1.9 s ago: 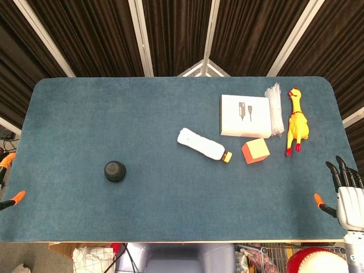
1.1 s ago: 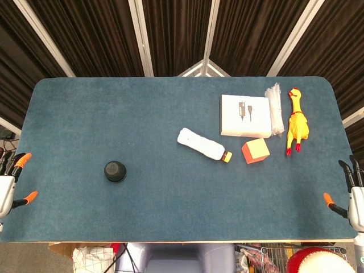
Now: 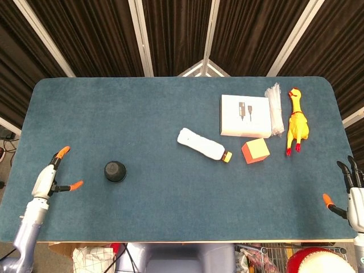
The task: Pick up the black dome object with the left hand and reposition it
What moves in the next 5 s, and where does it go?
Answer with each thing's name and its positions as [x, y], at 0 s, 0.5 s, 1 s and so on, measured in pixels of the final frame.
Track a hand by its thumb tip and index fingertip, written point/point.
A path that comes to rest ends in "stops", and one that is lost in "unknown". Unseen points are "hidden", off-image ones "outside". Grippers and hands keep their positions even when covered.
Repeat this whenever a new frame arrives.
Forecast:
black dome dice cup: [115, 171] [115, 171] [115, 171] [115, 171] [115, 171] [115, 172] [113, 173] [108, 171] [105, 163] [100, 160] [93, 152]
black round base tray: [116, 172] [116, 172] [116, 172] [116, 172] [116, 172] [116, 173] [114, 174] [110, 171] [107, 163] [103, 162] [96, 152]
left robot hand: [82, 182]/[69, 147] [97, 182]/[86, 148] [108, 183]/[99, 149] [118, 183]/[109, 149] [123, 182]/[115, 148] [125, 182]/[117, 148] [122, 182]/[114, 148] [118, 180]/[109, 145] [115, 172]/[106, 136] [110, 172]/[105, 134] [105, 162]/[94, 124]

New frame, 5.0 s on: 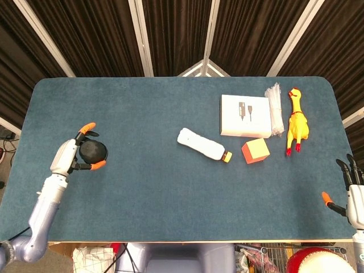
black dome dice cup: [93, 152] [78, 145] [93, 160] [47, 150] [74, 163] [87, 161] [47, 151] [63, 147] [91, 144] [107, 155] [114, 160]
black round base tray: [96, 152] [83, 145] [96, 162] [52, 151] [78, 165] [91, 162] [53, 151] [67, 148] [94, 144] [109, 156] [116, 161]
left robot hand: [105, 162]/[94, 124] [94, 154]/[76, 119] [106, 170]/[95, 139] [64, 154]/[36, 130] [86, 172]/[76, 150] [98, 173]/[96, 148] [64, 156]/[42, 134] [79, 152]/[63, 133] [104, 150]/[94, 131] [119, 163]/[111, 143] [125, 168]/[119, 147]

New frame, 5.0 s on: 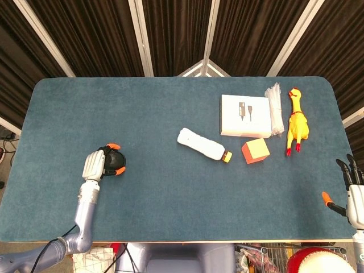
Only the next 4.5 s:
black dome dice cup: [114, 160] [114, 159] [114, 159] [114, 159] [114, 159] [115, 160] [119, 156] [130, 164] [145, 169] [145, 169]
left robot hand: [125, 168]/[119, 147] [118, 169]/[110, 135] [106, 169]/[101, 134] [111, 169]/[108, 134] [116, 169]/[113, 135] [119, 168]/[115, 133] [123, 164]/[118, 129] [134, 172]/[131, 136] [145, 181]/[148, 147] [87, 181]/[79, 143]

